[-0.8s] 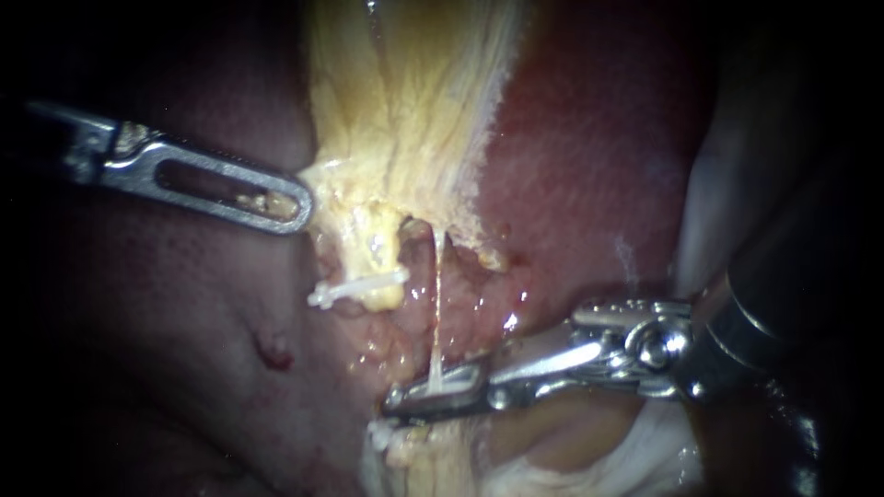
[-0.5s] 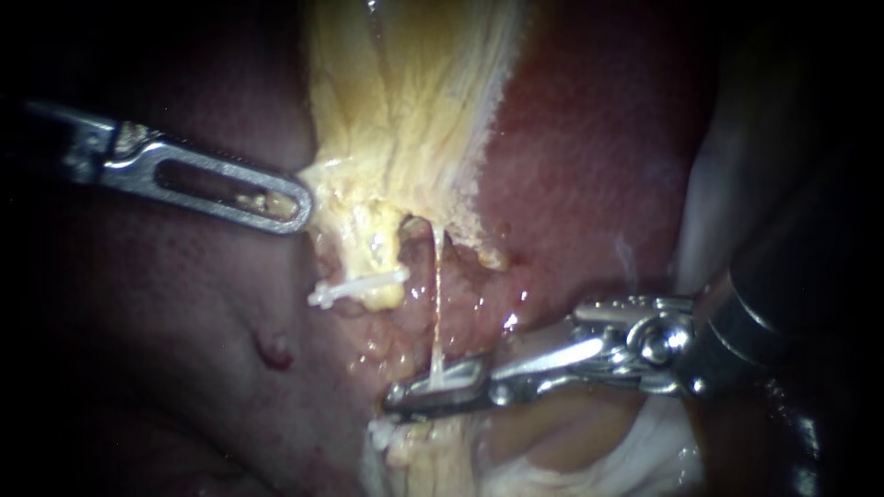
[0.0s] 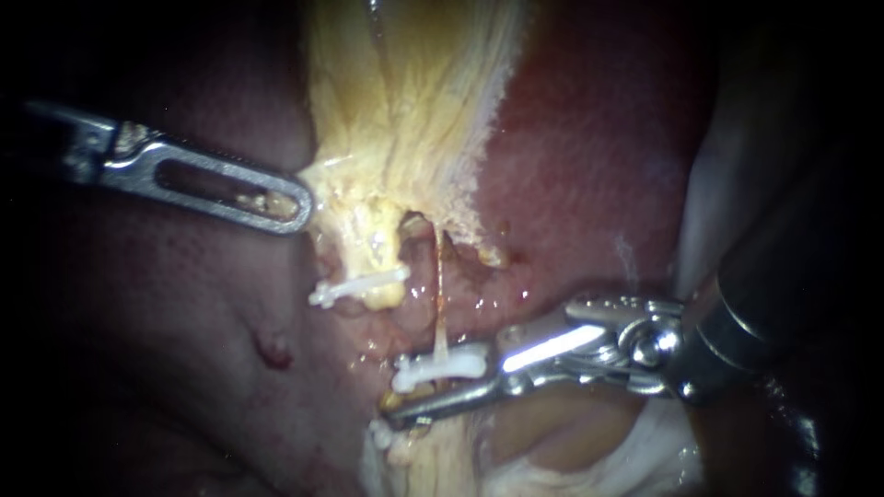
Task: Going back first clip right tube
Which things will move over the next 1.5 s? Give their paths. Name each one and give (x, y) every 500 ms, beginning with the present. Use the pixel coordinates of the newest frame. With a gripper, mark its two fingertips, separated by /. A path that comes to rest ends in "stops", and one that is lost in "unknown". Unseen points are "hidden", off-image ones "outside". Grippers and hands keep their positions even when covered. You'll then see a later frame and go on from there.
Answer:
right gripper: (387, 420)/(399, 363) (409, 390)/(416, 321) (479, 352)/(481, 268) (527, 325)/(526, 240)

